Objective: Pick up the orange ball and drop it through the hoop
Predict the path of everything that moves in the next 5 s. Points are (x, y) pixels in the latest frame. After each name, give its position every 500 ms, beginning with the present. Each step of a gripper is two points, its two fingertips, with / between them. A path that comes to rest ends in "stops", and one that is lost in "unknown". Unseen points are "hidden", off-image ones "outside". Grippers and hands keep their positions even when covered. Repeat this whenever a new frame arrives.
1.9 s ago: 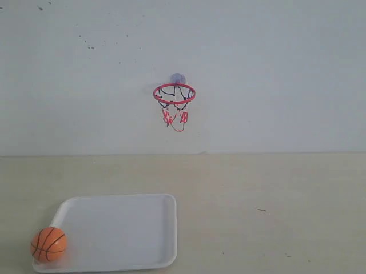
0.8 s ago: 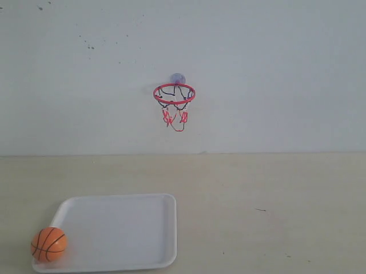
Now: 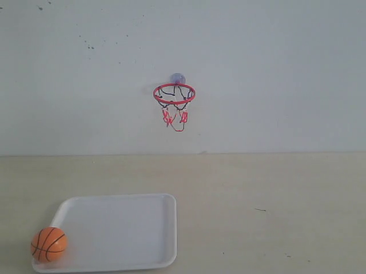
orange mini basketball: (49, 245) (49, 245) (49, 245) (49, 245) (49, 245) (49, 245) (50, 246) (50, 240) (86, 153) (119, 93) (143, 72)
robot's left gripper: outside outside outside/(18, 200) (12, 210)/(49, 217) (11, 213)/(48, 221) (13, 221)/(50, 229) (18, 229)/(48, 235) (18, 230)/(45, 235) (51, 133)/(74, 137) (93, 61)/(111, 61) (115, 37)/(133, 39)

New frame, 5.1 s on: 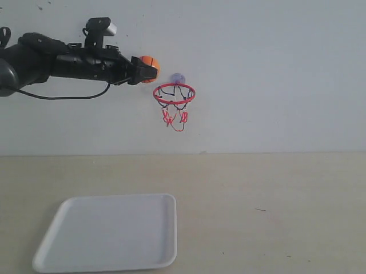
orange mini basketball: (147, 69) (154, 68) (161, 67) (165, 74) (168, 87) (183, 120) (217, 184) (231, 251) hidden hidden hidden
robot's left gripper: (119, 35)/(137, 38) (134, 27)/(152, 30) (135, 27)/(154, 27) (137, 34)/(155, 35) (142, 32)/(161, 34) (139, 31)/(161, 33) (116, 49)/(129, 50) (102, 98)/(103, 98) (85, 173)/(87, 172) (69, 181)/(70, 180) (30, 158)/(31, 158)

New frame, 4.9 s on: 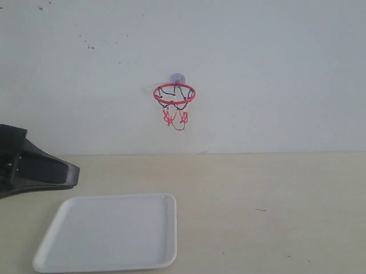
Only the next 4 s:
robot's left gripper: (39, 162)/(40, 161) (6, 147)/(7, 147) outside outside outside outside outside stops

